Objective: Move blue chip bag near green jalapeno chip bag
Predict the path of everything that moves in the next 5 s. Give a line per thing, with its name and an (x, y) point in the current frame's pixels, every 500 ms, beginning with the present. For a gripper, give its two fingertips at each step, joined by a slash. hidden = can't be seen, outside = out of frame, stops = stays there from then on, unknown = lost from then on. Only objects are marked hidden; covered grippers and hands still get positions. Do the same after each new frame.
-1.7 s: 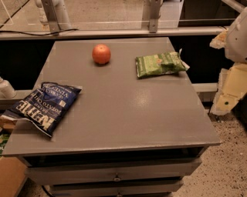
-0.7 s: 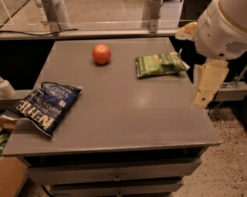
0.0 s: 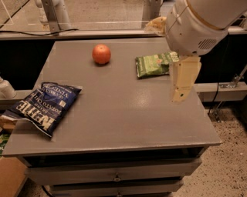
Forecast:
robot gripper: (177, 102)/(146, 30) (169, 100)/(137, 30) (147, 100)/(112, 33) (119, 102)/(82, 38) (96, 107)/(56, 44) (85, 112)/(45, 54) (78, 114)/(41, 60) (73, 114)/(41, 63) (69, 116)/(42, 69) (67, 115)/(49, 82) (67, 110)/(58, 92)

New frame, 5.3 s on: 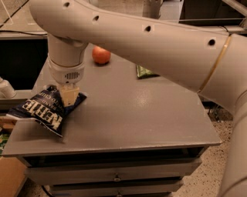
blue chip bag: (49, 108) (71, 94) (94, 80) (115, 69) (135, 66) (153, 62) (170, 59) (176, 63) (175, 67) (170, 72) (164, 73)
robot gripper: (69, 107)/(63, 95) (90, 93)/(86, 82) (111, 79)/(108, 70) (132, 69)/(130, 60) (150, 66)/(149, 57) (168, 63)/(166, 54) (183, 60)/(181, 51) (187, 64)/(185, 55) (186, 68)/(184, 59) (182, 72)/(180, 63) (177, 74)/(175, 64)

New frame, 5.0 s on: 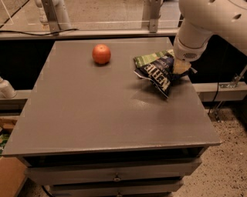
blue chip bag: (164, 73) (161, 70) (160, 66) (160, 62) (165, 63) (171, 64) (174, 65) (175, 67) (174, 68) stops
green jalapeno chip bag: (159, 63) (156, 60) (154, 57) (151, 55) stops
robot gripper: (177, 74)/(175, 64) (174, 71)/(173, 62) (172, 67)/(171, 58) (172, 64)/(171, 55) (177, 64)/(175, 55) (183, 64)/(181, 55) (187, 65)/(185, 56) (187, 70)/(184, 56) (187, 79)/(181, 48) (188, 84)/(180, 42) (189, 84)/(181, 37)

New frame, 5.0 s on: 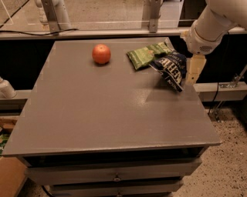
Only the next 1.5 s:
robot gripper: (189, 84)/(181, 37) (198, 82)/(193, 33) (209, 81)/(209, 31) (211, 82)/(214, 32)

